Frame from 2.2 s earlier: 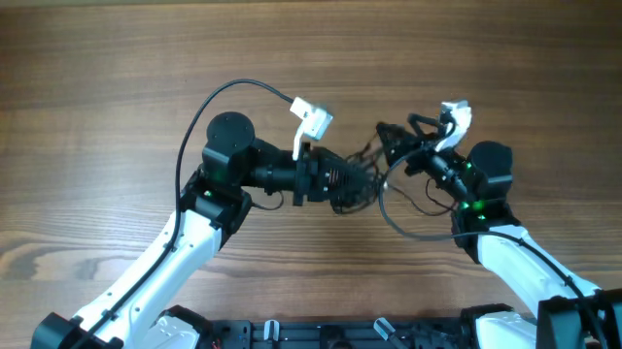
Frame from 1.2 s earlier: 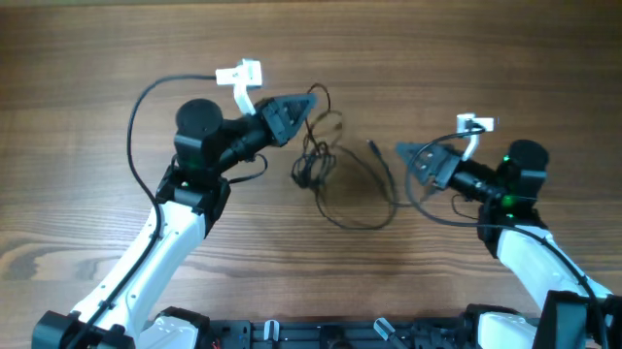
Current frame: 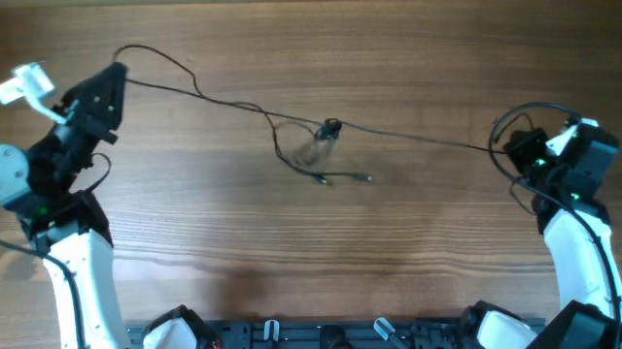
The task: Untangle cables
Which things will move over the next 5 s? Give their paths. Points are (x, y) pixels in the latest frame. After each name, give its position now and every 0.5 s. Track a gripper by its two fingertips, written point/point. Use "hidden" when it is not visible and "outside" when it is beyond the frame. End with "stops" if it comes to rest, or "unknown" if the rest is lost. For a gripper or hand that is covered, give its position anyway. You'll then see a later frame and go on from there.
thin black cable: (374, 134) (306, 165) (311, 165) (316, 172) (321, 177) (321, 177) (321, 177) (318, 172) (312, 158) (365, 140) (398, 151)
thicker black cable: (277, 131) (268, 145) (284, 141) (271, 155) (260, 167) (257, 166) (255, 165) (263, 163) (284, 159) (318, 140) (333, 143)
black USB cable: (243, 105) (260, 126) (280, 121) (257, 140) (237, 156) (232, 158) (231, 155) (244, 154) (276, 151) (294, 143) (296, 143)
robot's left gripper: (123, 67)/(123, 67) (226, 66)/(227, 66) (281, 49)/(281, 49) (185, 46)/(185, 46) (217, 109)/(220, 98) (231, 193)/(234, 165) (235, 208)/(266, 206) (255, 172)/(255, 172) (298, 136)/(298, 136) (291, 150)/(291, 150) (206, 114)/(243, 112)
robot's right gripper: (516, 134)/(516, 134) (449, 116)/(474, 130) (296, 140)/(327, 121) (409, 121)/(425, 133) (374, 133)/(394, 144) (369, 130)/(388, 139) (368, 132)/(386, 141) (376, 120)/(394, 120) (328, 147)/(331, 129) (348, 106)/(349, 106) (404, 110)/(404, 110)

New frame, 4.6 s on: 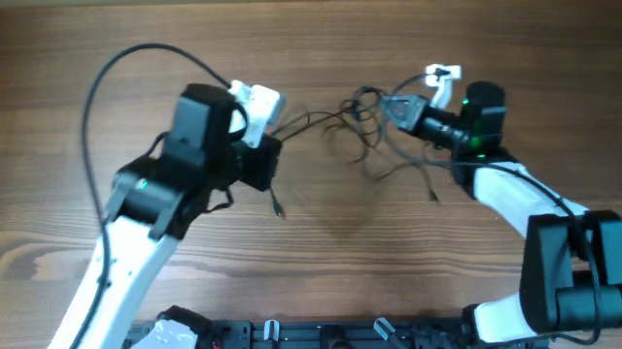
thin black cable: (379, 136) (403, 155) (402, 158) (398, 165) hidden hidden (23, 58) (44, 105) (45, 119) stops
thicker black cable: (326, 136) (335, 145) (335, 149) (335, 147) (307, 134) (279, 121) (257, 111) stops
black USB cable: (296, 141) (296, 143) (285, 155) (282, 155) (274, 150) (267, 145) (260, 142) stops
robot's left gripper: (280, 144)/(280, 144) (254, 120)/(288, 123) (364, 134)/(378, 138) (340, 123)/(340, 123) (178, 10)/(179, 10) (176, 0)/(176, 0) outside outside outside outside/(12, 182) (3, 183)/(3, 183)
robot's right gripper: (380, 100)/(380, 100) (398, 109)/(399, 109) (395, 115)/(395, 115) (434, 137)/(435, 137) (473, 113)/(491, 143) (352, 130)/(380, 135) (368, 135)/(401, 150) (359, 145)/(392, 159) (360, 153)/(394, 166) stops

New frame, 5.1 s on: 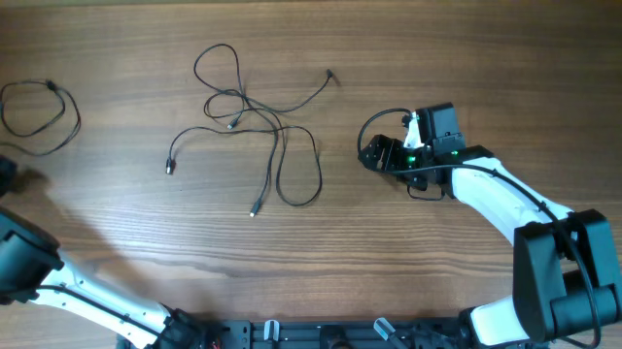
thin black cable: (41, 116) (63, 89) stops
thicker black cable: (257, 111) (257, 111) (261, 94) (265, 77) (254, 64) (185, 68) (101, 134) (36, 185) (45, 180) (50, 195) (54, 209)
robot's left gripper: (4, 173)/(4, 173) (44, 95)/(75, 65) (190, 43)/(231, 44) (217, 53)/(217, 53) outside outside outside outside (45, 185)/(43, 136) (159, 112)/(183, 71) (304, 139)/(314, 125)
robot's right gripper: (361, 156)/(395, 170) (357, 157)/(390, 171) (402, 133)/(439, 148) (401, 133)/(439, 146) (295, 130)/(322, 122) (340, 146)/(380, 155) (345, 152)/(385, 161) (346, 151)/(385, 162) (346, 152)/(385, 162) (346, 153)/(386, 163) (372, 155)/(409, 176)

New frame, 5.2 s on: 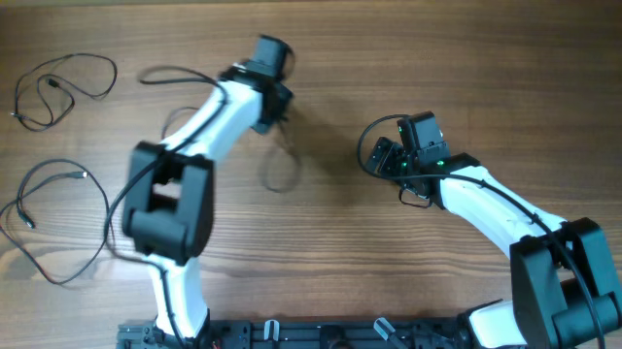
black USB cable: (253, 131) (188, 93) (194, 83) (181, 97) (184, 114) (191, 125) stops
robot's left gripper: (271, 110)/(271, 110) (183, 76)/(183, 76) (189, 76)/(189, 76) (163, 83)/(164, 83) (196, 93)/(197, 93) (182, 84)/(227, 80) (204, 90)/(245, 84) stops
robot's right gripper: (372, 157)/(409, 176) (371, 154)/(408, 173) (371, 150)/(407, 170) (371, 153)/(408, 173) (371, 151)/(408, 171) (371, 151)/(408, 171) (407, 136)/(455, 140) (442, 196)/(495, 194) (486, 167)/(541, 176) (468, 174)/(522, 179) (468, 175)/(523, 179)

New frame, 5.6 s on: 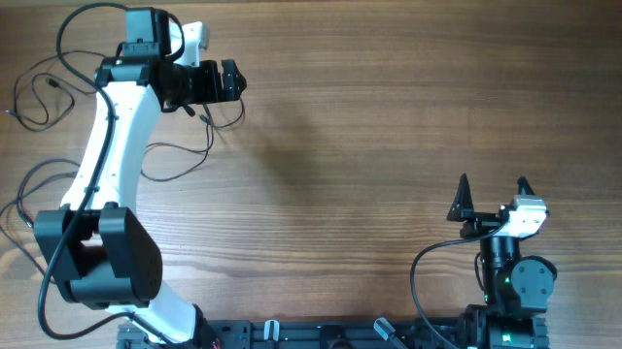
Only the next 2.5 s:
robot's left gripper: (204, 90)/(246, 84) (215, 73)/(275, 98) (174, 178)/(224, 187) (173, 183)/(218, 183) (180, 182)/(230, 189) (181, 183)/(230, 188)

